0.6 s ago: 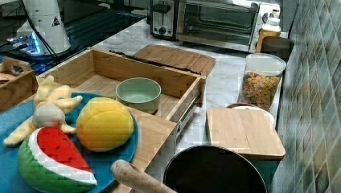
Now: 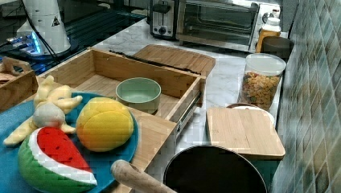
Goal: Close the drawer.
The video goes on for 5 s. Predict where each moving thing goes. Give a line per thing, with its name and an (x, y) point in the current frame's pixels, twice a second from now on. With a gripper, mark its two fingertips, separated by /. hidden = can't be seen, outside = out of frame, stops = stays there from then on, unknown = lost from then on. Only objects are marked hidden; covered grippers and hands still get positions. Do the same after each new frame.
wooden drawer with black handle: (127, 90) (127, 90) (127, 90) (127, 90) (127, 90) (127, 90) (127, 90) (124, 92) (115, 100) (101, 111) (88, 123)
green bowl: (139, 95) (139, 95) (139, 95) (139, 95) (139, 95) (139, 95) (139, 95) (136, 98) (127, 106) hidden hidden
black robot gripper: outside outside outside (197, 17)/(201, 17) (185, 37)/(189, 37) (175, 52)/(179, 52) (166, 62)/(170, 63) (160, 70)/(164, 71) (154, 77)/(158, 77) (142, 87)/(147, 88) (131, 98)/(135, 99)

